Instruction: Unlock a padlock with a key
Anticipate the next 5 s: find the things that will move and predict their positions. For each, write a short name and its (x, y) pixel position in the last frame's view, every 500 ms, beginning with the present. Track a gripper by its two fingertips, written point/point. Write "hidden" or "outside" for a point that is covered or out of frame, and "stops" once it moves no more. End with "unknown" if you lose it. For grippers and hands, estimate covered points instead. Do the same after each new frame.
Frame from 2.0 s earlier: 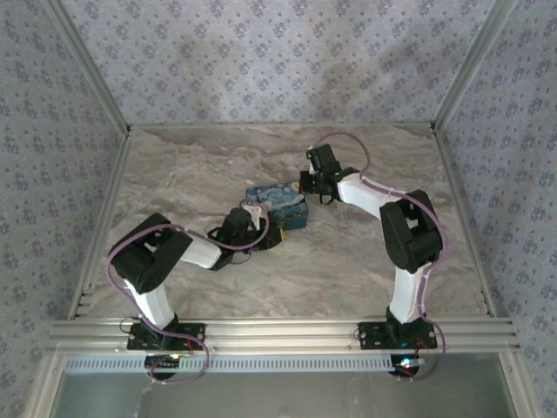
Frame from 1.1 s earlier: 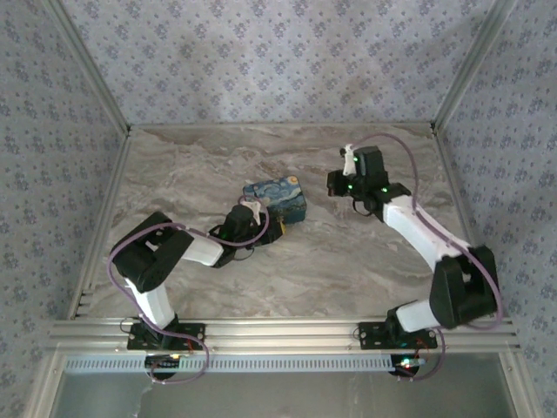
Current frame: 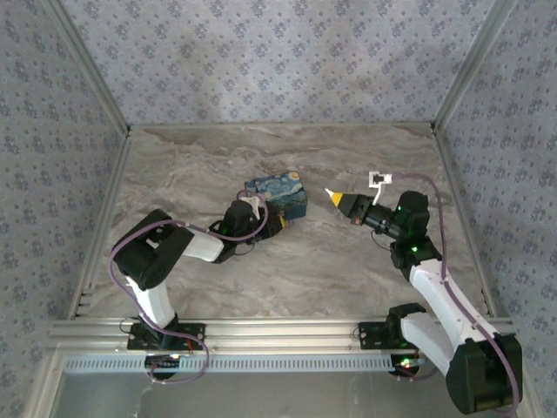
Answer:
small blue padlock: (285, 221) (285, 218) (286, 212) (286, 209) stops
small silver key: (328, 192) (332, 202) (312, 220) (299, 222) (294, 221) (291, 218) (290, 216) stops
robot's left gripper: (282, 220)/(283, 220) (283, 217)/(284, 217) (286, 212)/(287, 211) (287, 207)/(287, 207) (287, 206)/(288, 205) stops
robot's right gripper: (334, 194)/(334, 194) (336, 205)/(336, 205) (316, 222)/(316, 222) (301, 224)/(301, 224) (296, 225)/(297, 225) (294, 221)/(294, 221) (293, 218)/(293, 218) (293, 217)/(293, 217) (293, 214)/(293, 214) stops

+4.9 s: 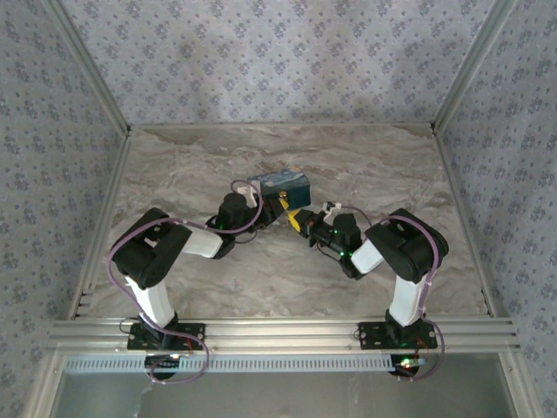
small silver key: (288, 212) (288, 213) (287, 214) (286, 214) (291, 223) (290, 224) (289, 225) stops
robot's left gripper: (286, 203)/(286, 202) (286, 202)/(286, 202) (284, 201)/(285, 201) (284, 206)/(285, 205) (287, 212)/(288, 212) stops
robot's right gripper: (291, 213)/(291, 213) (290, 211)/(290, 212) (288, 208)/(288, 208) (289, 211)/(289, 214) (306, 232)/(309, 238) (308, 223)/(317, 226) (291, 231)/(303, 228) (285, 228)/(297, 224) (283, 225)/(292, 221) (286, 223)/(286, 223) (287, 226)/(295, 223)

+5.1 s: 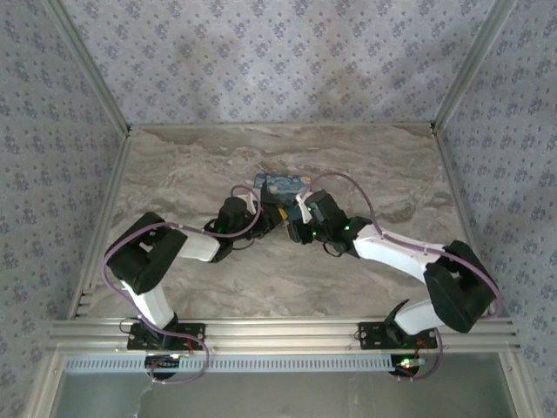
small blue padlock: (284, 215) (290, 225) (291, 227) (289, 226) (288, 226) (288, 226) hidden (289, 227) (289, 228) (288, 230) hidden
small silver key: (285, 225) (292, 235) (292, 238) (291, 237) (289, 236) hidden hidden hidden hidden hidden hidden
robot's left gripper: (284, 214)/(285, 213) (290, 224)/(291, 223) (285, 228)/(290, 224) (269, 232)/(276, 227) (235, 233)/(250, 225) (224, 237)/(240, 228) (223, 240)/(239, 230) (221, 235)/(237, 225) (234, 221)/(250, 212) (246, 212)/(262, 203) (255, 208)/(270, 199)
robot's right gripper: (289, 226)/(298, 223) (308, 221)/(320, 219) (311, 209)/(324, 210) (302, 191)/(314, 193) (298, 209)/(312, 207) (285, 238)/(300, 234) (286, 233)/(290, 232) (293, 232)/(293, 232) (292, 239)/(292, 239) stops

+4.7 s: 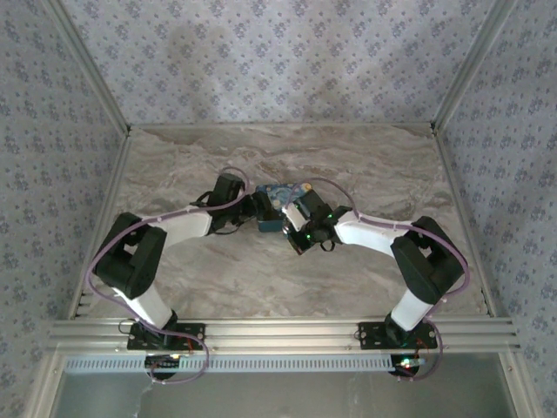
small blue padlock: (288, 230) hidden hidden hidden hidden hidden hidden hidden hidden hidden (359, 218)
robot's left gripper: (252, 210)/(268, 201) (256, 208)/(271, 199) (256, 206)/(271, 197) (256, 207)/(271, 198) (248, 213)/(263, 204) (233, 220)/(249, 211) (219, 222)/(236, 213) (215, 228)/(233, 219) (215, 229)/(233, 219) (199, 225)/(224, 212) (164, 205)/(195, 197)
robot's right gripper: (291, 240)/(291, 240) (288, 238)/(289, 238) (286, 235)/(286, 235) (281, 235)/(281, 235) (284, 233)/(284, 233) (307, 219)/(307, 218) (357, 212)/(358, 212) (364, 220)/(365, 220) (358, 217)/(369, 218) (356, 203)/(387, 208) (378, 197)/(411, 203)

